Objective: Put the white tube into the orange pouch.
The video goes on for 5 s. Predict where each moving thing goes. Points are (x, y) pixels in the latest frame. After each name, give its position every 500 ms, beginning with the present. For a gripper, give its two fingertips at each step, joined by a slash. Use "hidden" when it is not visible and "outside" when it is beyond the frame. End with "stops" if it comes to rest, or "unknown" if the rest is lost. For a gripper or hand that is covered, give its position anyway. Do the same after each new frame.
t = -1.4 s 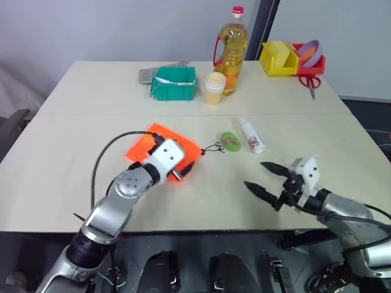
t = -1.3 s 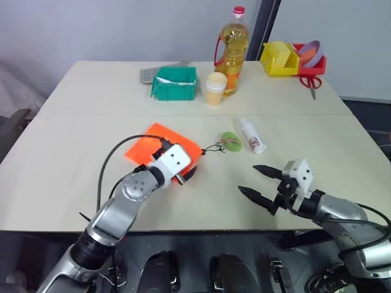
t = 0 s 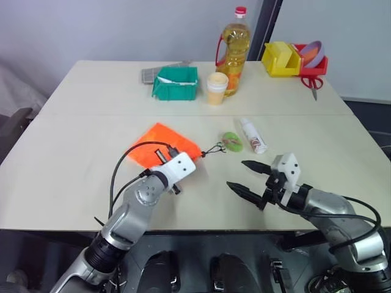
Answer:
orange drawstring pouch: (165, 151) (160, 150) (158, 150) (157, 151) (157, 151) (158, 151) (157, 150) (157, 150) (157, 150) (160, 151) (161, 152)
white tube: (252, 136) (252, 136) (252, 136) (252, 136) (252, 136) (252, 136) (246, 136) (228, 151) (195, 172) (181, 161) (173, 158)
green ring charm: (231, 142) (229, 143) (224, 146) (218, 148) stops
left gripper: (178, 165)/(183, 170) (174, 157)/(176, 160) (170, 153)/(172, 155) (163, 154)/(165, 156) (166, 155)/(168, 157) (175, 153)/(178, 155) (174, 152)/(178, 155) (173, 152)/(177, 154) (173, 151)/(177, 153) (177, 154)/(180, 157) (175, 160)/(177, 163)
right gripper: (226, 182)/(241, 161) (218, 179)/(233, 158) (201, 172)/(218, 151) (198, 167)/(215, 147) (204, 162)/(221, 144) (242, 144)/(259, 138) (240, 146)/(255, 142) (230, 163)/(242, 156) (199, 185)/(208, 174) (183, 172)/(192, 163) (178, 172)/(188, 157)

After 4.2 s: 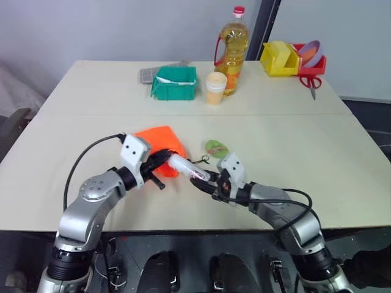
orange drawstring pouch: (158, 150) (162, 151) (161, 153) (159, 156) (155, 157) stops
white tube: (188, 167) (177, 156) (171, 159) (165, 160) (161, 161) hidden hidden hidden hidden hidden hidden
green ring charm: (217, 149) (217, 149) (217, 149) (215, 150) (211, 151) (209, 152) (206, 152) (206, 152) (207, 152) (213, 139) (221, 119)
left gripper: (173, 151)/(177, 153) (180, 156)/(182, 159) (172, 163)/(174, 166) (162, 168)/(164, 171) (153, 170)/(154, 172) (158, 176)/(160, 180) (163, 181)/(167, 187) (162, 174)/(172, 188) (162, 164)/(174, 179) (167, 153)/(179, 170) (178, 144)/(189, 164)
right gripper: (190, 179)/(199, 170) (179, 167)/(188, 158) (177, 175)/(189, 157) (179, 183)/(188, 165) (181, 186)/(183, 183) (188, 183)/(190, 179) (195, 180)/(197, 175) (203, 167)/(209, 158) (207, 159)/(212, 154) (215, 143)/(219, 140) (226, 122)/(228, 119)

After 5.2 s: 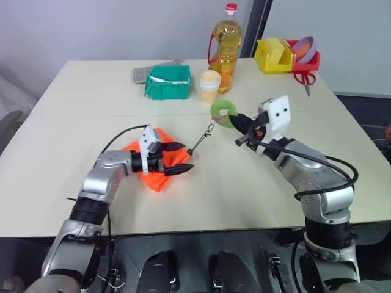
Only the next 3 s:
green ring charm: (224, 114) (219, 116) (218, 117) (218, 118) (224, 116) (235, 120) (214, 157)
left gripper: (186, 145)/(195, 165) (192, 145)/(201, 164) (194, 150)/(201, 167) (198, 156)/(200, 161) (187, 161)/(189, 165) (173, 184)/(175, 189) (164, 172)/(170, 194)
right gripper: (229, 117)/(231, 114) (224, 120)/(226, 117) (222, 121)/(224, 118) (222, 121)/(224, 119) (230, 118)/(232, 116) (239, 121)/(242, 118) (230, 153)/(250, 140)

